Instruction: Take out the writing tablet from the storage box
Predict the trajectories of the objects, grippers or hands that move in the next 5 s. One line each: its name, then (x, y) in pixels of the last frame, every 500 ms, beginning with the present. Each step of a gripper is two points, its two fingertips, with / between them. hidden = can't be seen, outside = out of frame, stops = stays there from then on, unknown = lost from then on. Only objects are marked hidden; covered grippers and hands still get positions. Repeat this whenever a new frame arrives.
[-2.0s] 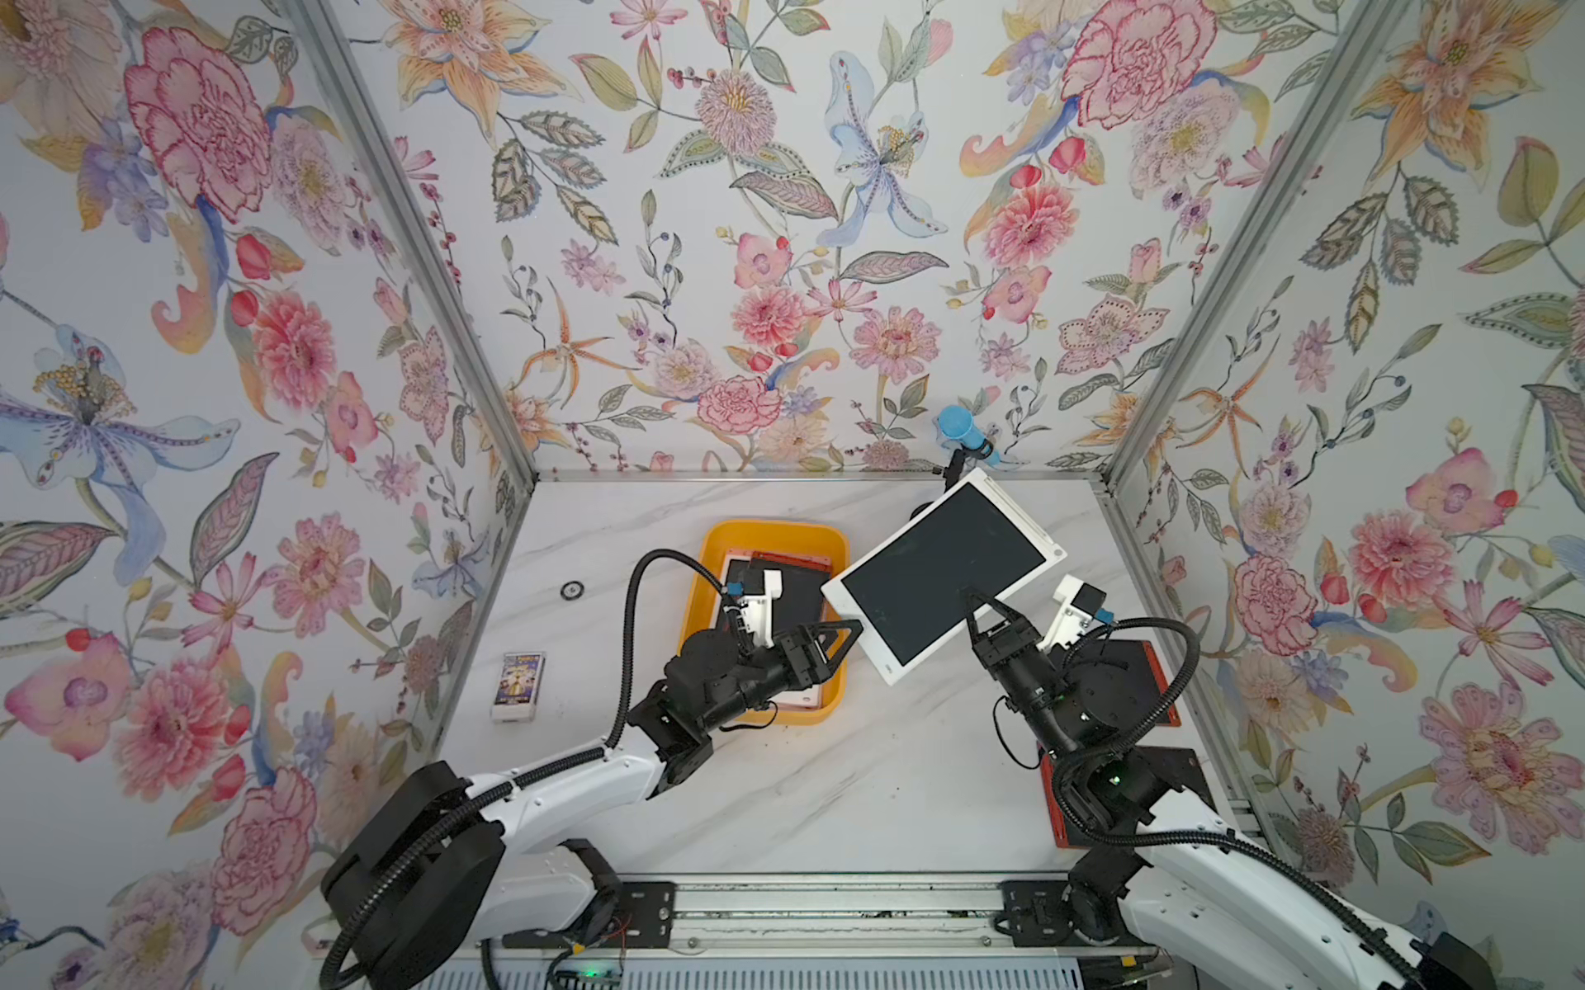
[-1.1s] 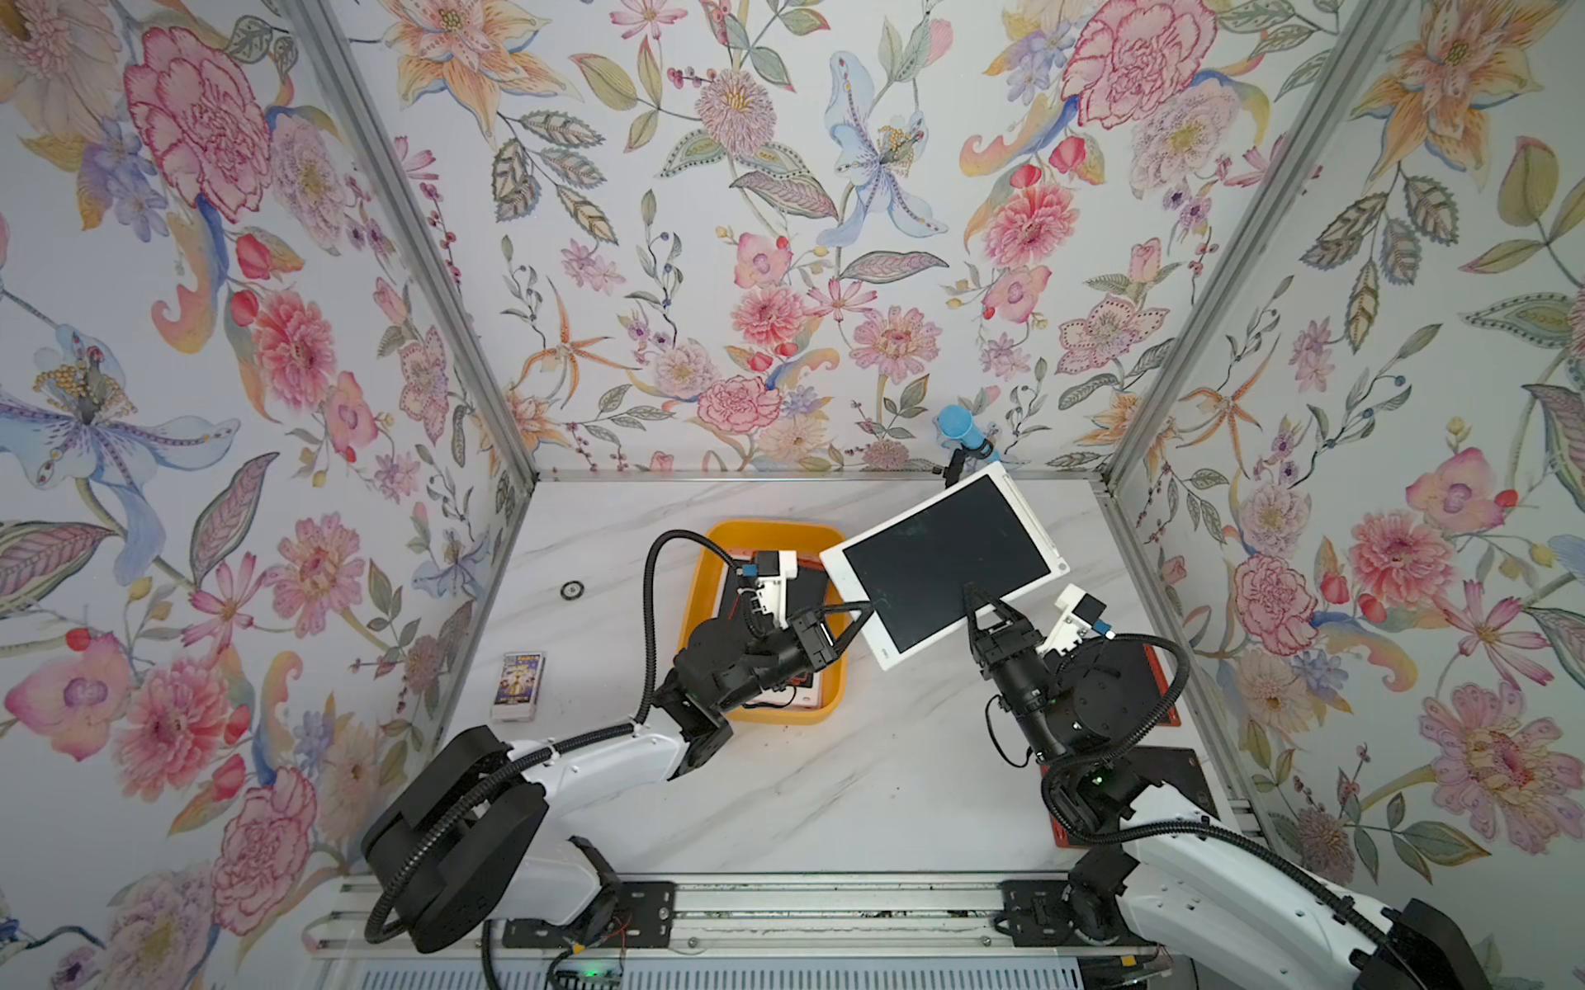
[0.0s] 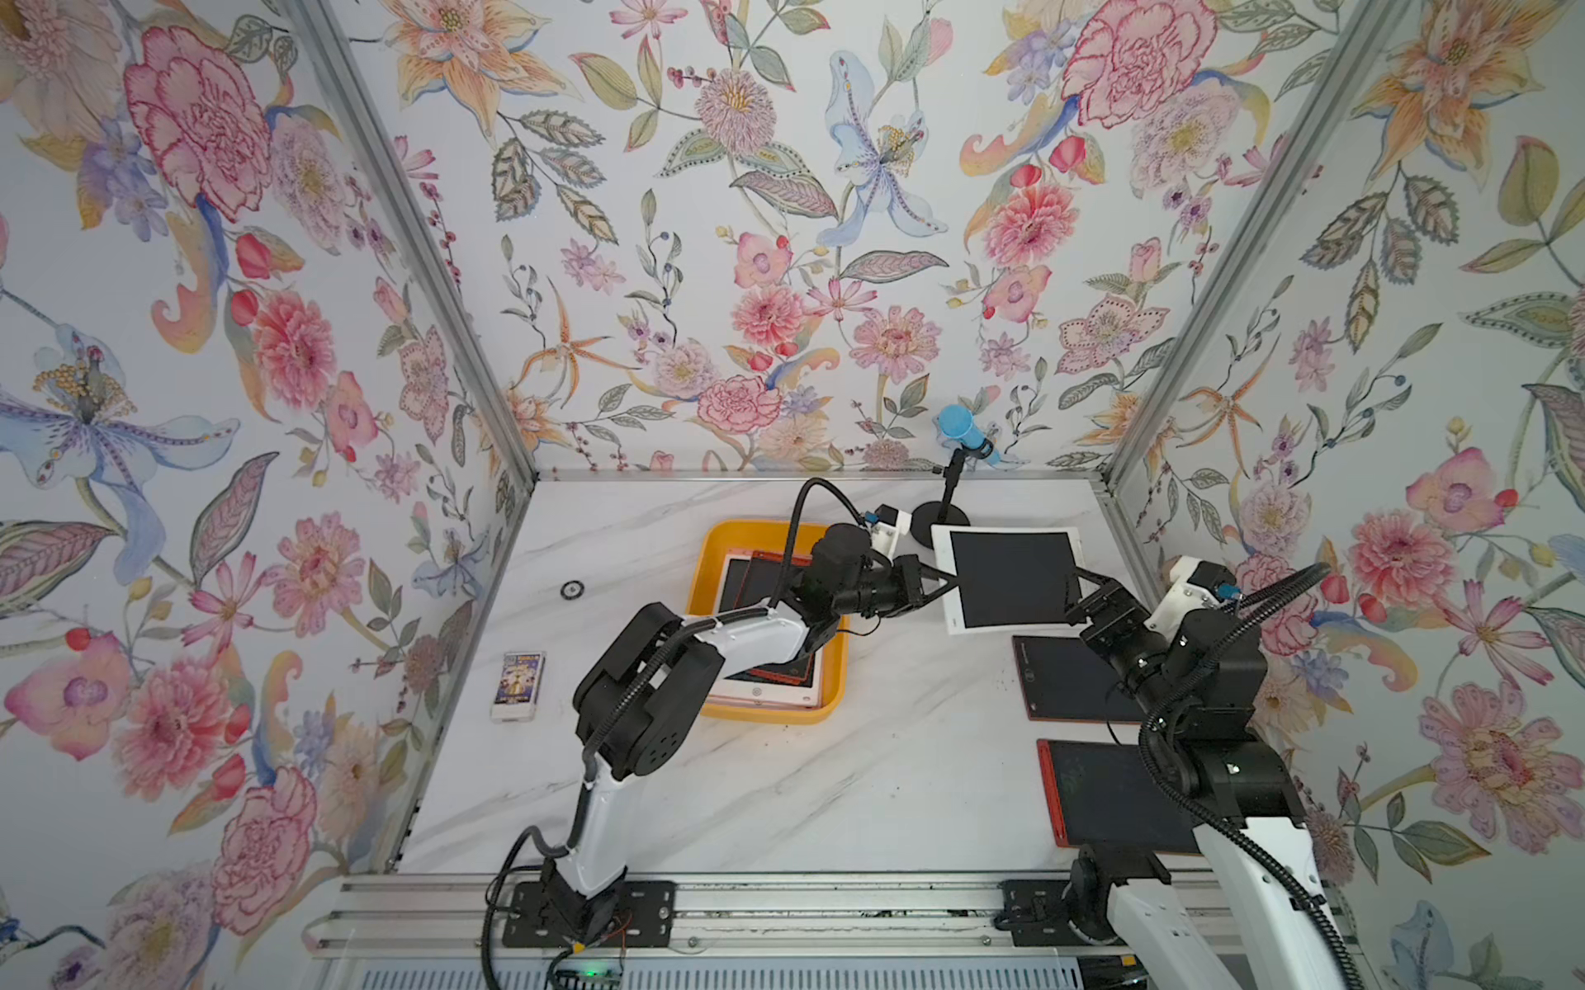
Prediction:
white writing tablet: (1013, 579) (1040, 563) (1055, 573) stops
left gripper: (956, 577)/(954, 587) (990, 561)/(988, 568) (1005, 570)/(1002, 578) (999, 580)/(997, 587) (992, 574)/(992, 591) (967, 560)/(967, 582) (890, 561)/(876, 600) (833, 595)/(821, 641) (819, 606)/(809, 654) (831, 599)/(821, 646) (818, 609)/(809, 655)
right gripper: (1077, 572)/(1075, 614) (1070, 595)/(1062, 631) (1054, 614)/(1058, 646) (1061, 618)/(1062, 650) (1062, 617)/(1060, 651) (1039, 600)/(1032, 635) (989, 567)/(991, 608) (963, 576)/(965, 615) (964, 575)/(965, 611) (982, 568)/(981, 603) (960, 574)/(958, 605)

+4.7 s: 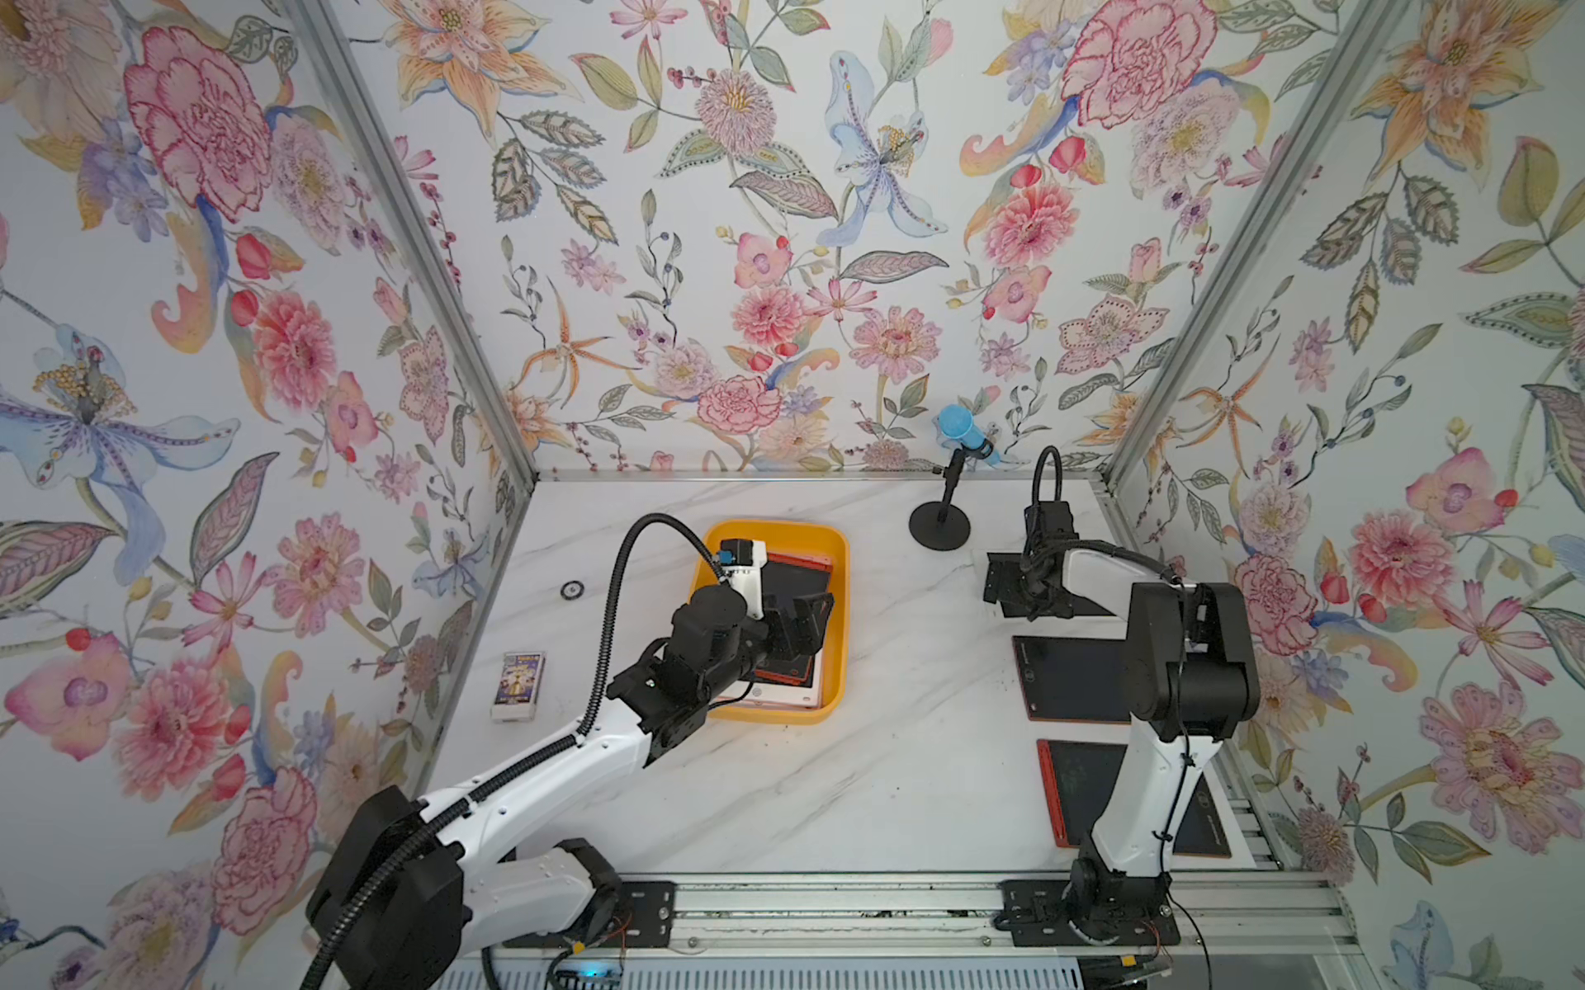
yellow storage box: (763, 619) (764, 619) (766, 619) (768, 619) (783, 647) (799, 674) stops
red writing tablet: (770, 619) (772, 619) (774, 619) (775, 619) (789, 643) (802, 668) (816, 676) (830, 673) stops
pale pink writing tablet: (765, 631) (766, 631) (767, 631) (768, 631) (783, 660) (799, 689) stops
left gripper: (832, 596)/(822, 643) (805, 620)/(798, 666) (778, 644)/(773, 688) (750, 668)/(748, 710) (773, 652)/(765, 695) (796, 635)/(783, 679) (812, 632)/(798, 673) (825, 639)/(812, 673) (831, 627)/(823, 659) stops
right gripper: (988, 567)/(986, 601) (936, 581)/(935, 609) (884, 595)/(883, 616) (832, 609)/(832, 624) (844, 632)/(846, 648) (857, 654)/(859, 673) stops

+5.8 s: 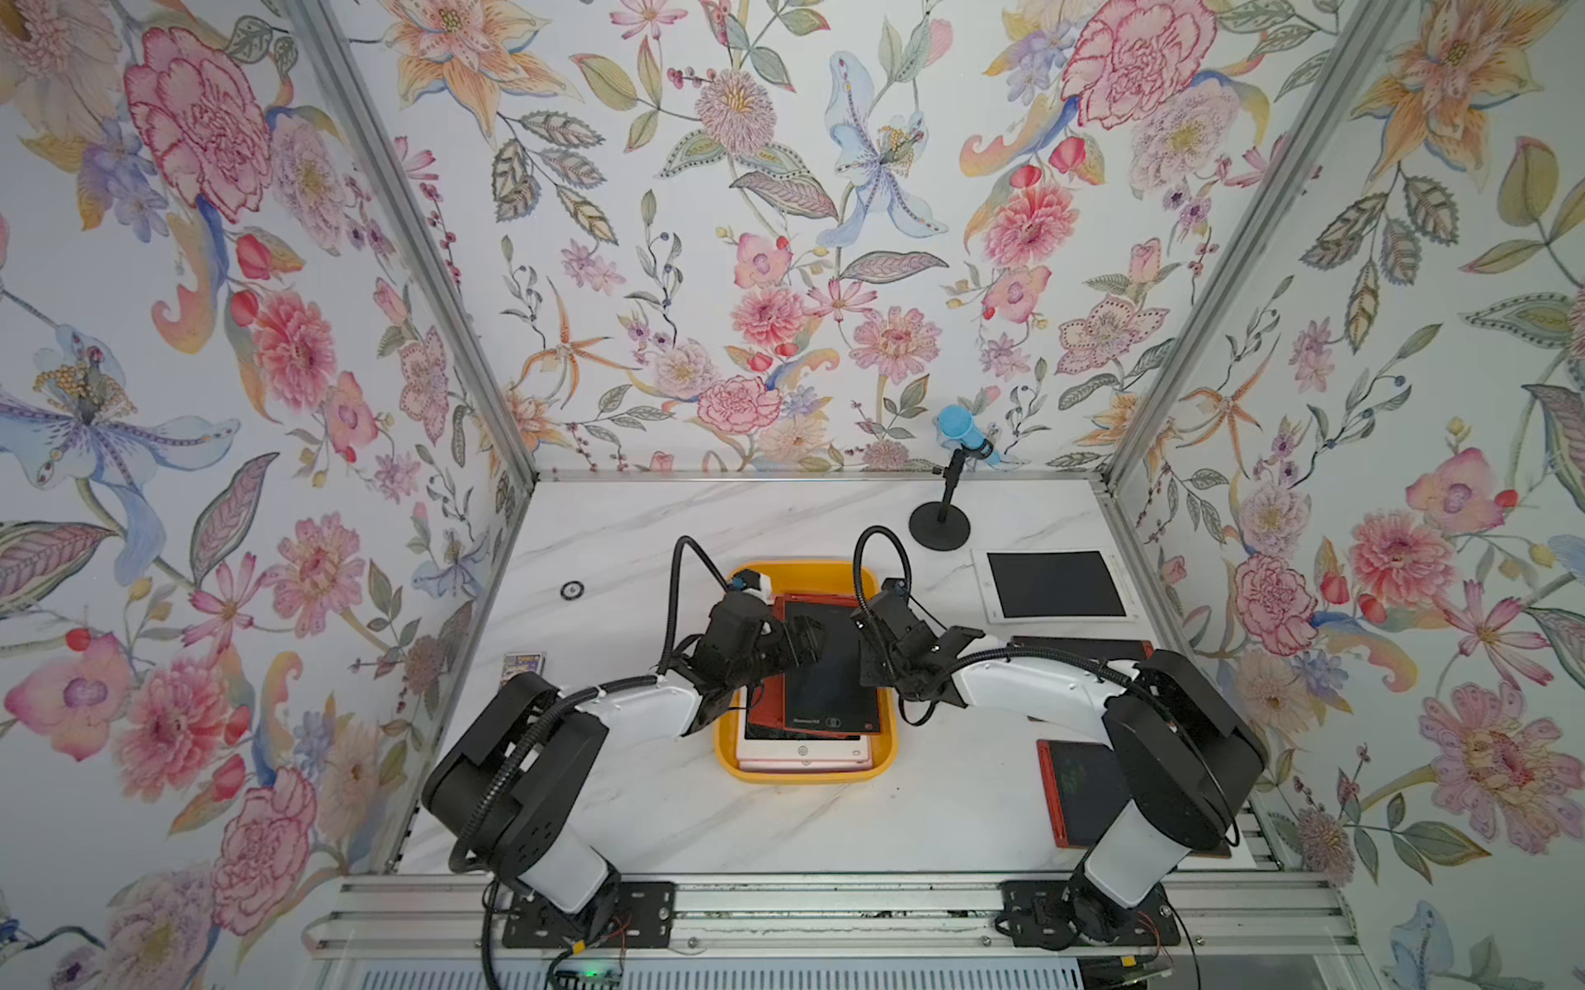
yellow storage box: (805, 668) (792, 666) (788, 664) (777, 655) (732, 611) (703, 583) stops
red writing tablet: (830, 663) (826, 654) (817, 653) (788, 629) (713, 622) (677, 629) (702, 620) (746, 597) (790, 574) (828, 570) (866, 566)
red writing tablet: (805, 666) (792, 663) (788, 662) (777, 655) (737, 612) (711, 584) stops
pale pink writing tablet: (805, 683) (792, 681) (787, 679) (775, 670) (731, 622) (705, 593) stops
left gripper: (820, 629)/(810, 661) (820, 636)/(811, 661) (797, 644)/(792, 661) (769, 635)/(766, 648) (698, 643)/(698, 656) (665, 651)/(665, 664) (683, 635)/(683, 647) (716, 605)/(714, 617) (748, 574)/(745, 587) (762, 563)/(759, 576) (776, 553)/(772, 565)
right gripper: (862, 653)/(864, 671) (852, 651)/(854, 671) (849, 650)/(852, 669) (837, 642)/(837, 660) (790, 598)/(790, 614) (759, 569)/(759, 584) (766, 574)/(769, 588) (788, 590)/(796, 604) (810, 606)/(822, 619) (844, 606)/(855, 617) (878, 605)/(888, 615)

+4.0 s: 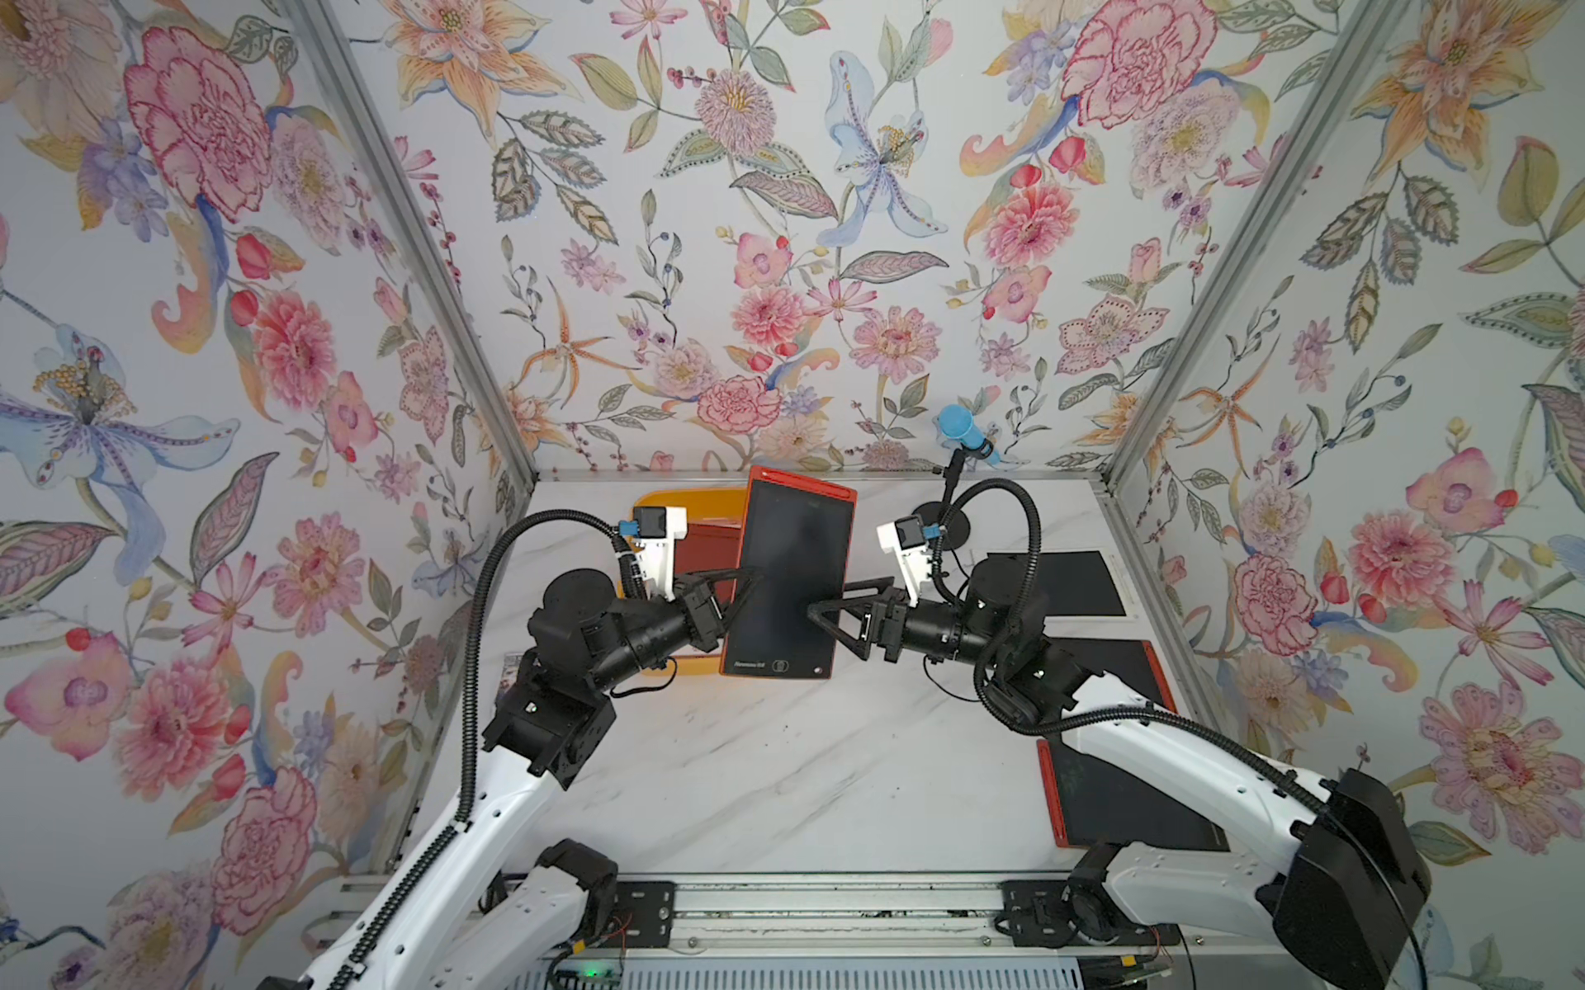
red writing tablet: (790, 574) (828, 570) (866, 566) (904, 562) (916, 549) (905, 549) (899, 553) (921, 543) (908, 579) stops
left gripper: (748, 574)/(745, 587) (762, 563)/(759, 576) (776, 553)/(772, 565) (790, 542)/(785, 554) (809, 592)/(804, 604) (834, 584)/(829, 600) (847, 573)/(843, 587) (869, 546)/(866, 556) (872, 561)/(870, 571) (880, 551)/(877, 561) (872, 562)/(869, 572)
right gripper: (810, 606)/(822, 619) (844, 606)/(855, 617) (878, 605)/(888, 615) (911, 604)/(921, 614) (918, 592)/(927, 603) (903, 593)/(913, 603) (895, 596)/(905, 608) (963, 589)/(975, 599) (1070, 591)/(1068, 632) (1061, 578)/(1049, 625) (1062, 587)/(1050, 629)

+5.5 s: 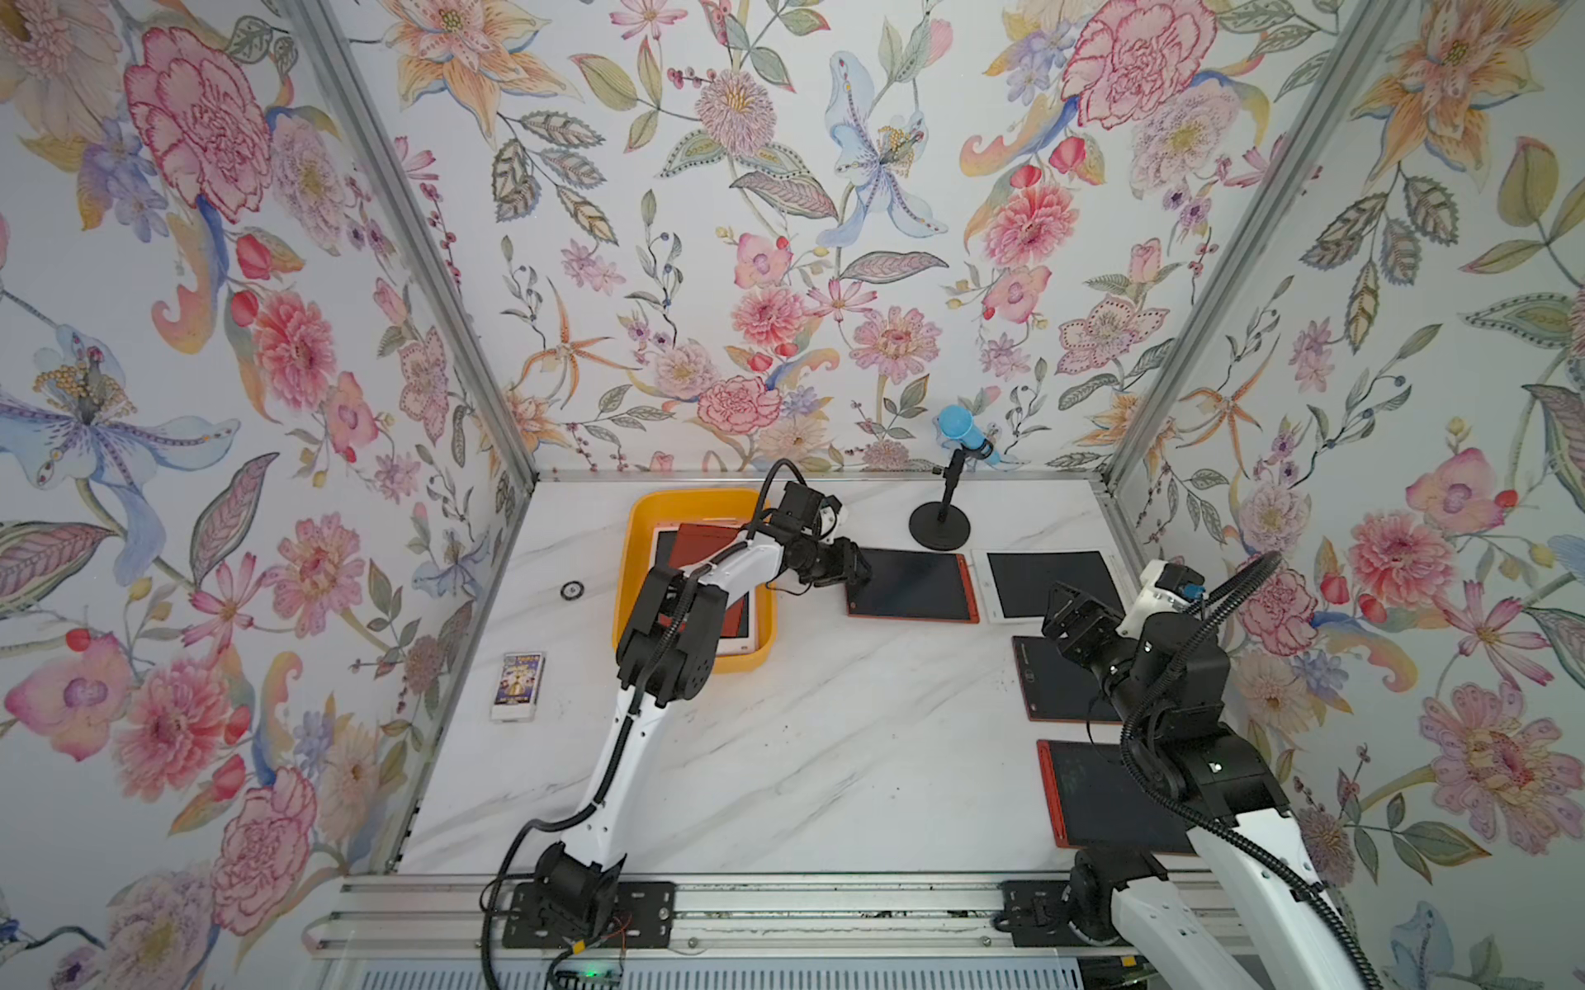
yellow storage box: (698, 579) (698, 579) (699, 579) (700, 579) (704, 588) (717, 630) (728, 668) (731, 684) (731, 674) stops
red writing tablet: (706, 579) (706, 579) (706, 579) (706, 579) (708, 587) (717, 627) (725, 662) (732, 677) (750, 673) (753, 667) (736, 656)
pale pink writing tablet: (701, 589) (701, 589) (702, 589) (703, 589) (706, 598) (718, 642) (728, 681) (731, 699) (731, 689) stops
left gripper: (864, 557)/(864, 579) (854, 542)/(852, 569) (797, 560)/(796, 592) (739, 577)/(741, 615) (695, 595)/(698, 637) (703, 611)/(709, 652) (715, 624)/(722, 665) (731, 628)/(734, 669) (745, 627)/(740, 661) (750, 622)/(742, 654) (742, 613)/(738, 648)
right gripper: (1055, 589)/(1045, 631) (1048, 589)/(1040, 629) (945, 591)/(940, 622) (842, 593)/(840, 616) (763, 601)/(763, 618) (775, 637)/(779, 654) (787, 666)/(792, 684) (792, 676)/(797, 694) (791, 668)/(796, 686) stops

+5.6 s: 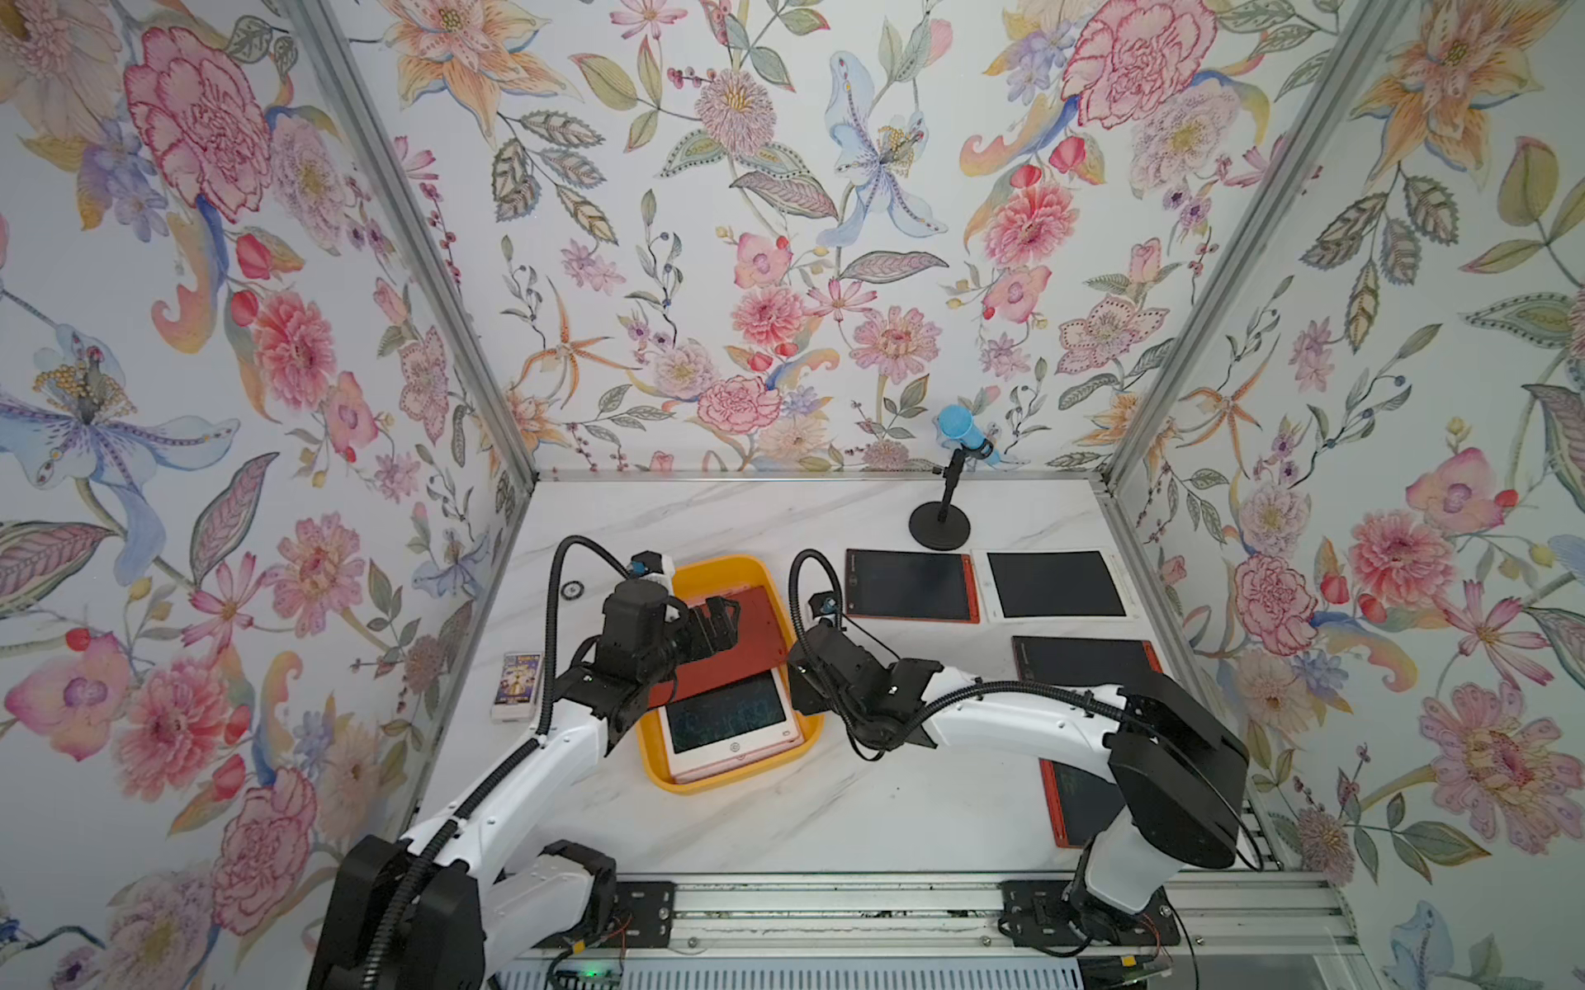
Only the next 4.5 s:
red writing tablet: (716, 643) (716, 643) (716, 643) (715, 643) (711, 641) (711, 636) (705, 624) (688, 593) (713, 562) (734, 565)
left gripper: (733, 601)/(733, 641) (723, 598)/(722, 639) (713, 595)/(711, 637) (708, 594)/(705, 636) (706, 594)/(704, 636) (706, 594)/(703, 636) (702, 594)/(697, 636) (678, 573)/(675, 626) (673, 569)/(669, 620) (686, 574)/(683, 612)
right gripper: (790, 661)/(795, 683) (763, 664)/(770, 684) (736, 668)/(745, 685) (729, 665)/(739, 681) (730, 661)/(740, 677) (736, 651)/(743, 661) (736, 639)/(745, 646) (716, 611)/(724, 620) (731, 592)/(738, 602) (742, 608)/(755, 613)

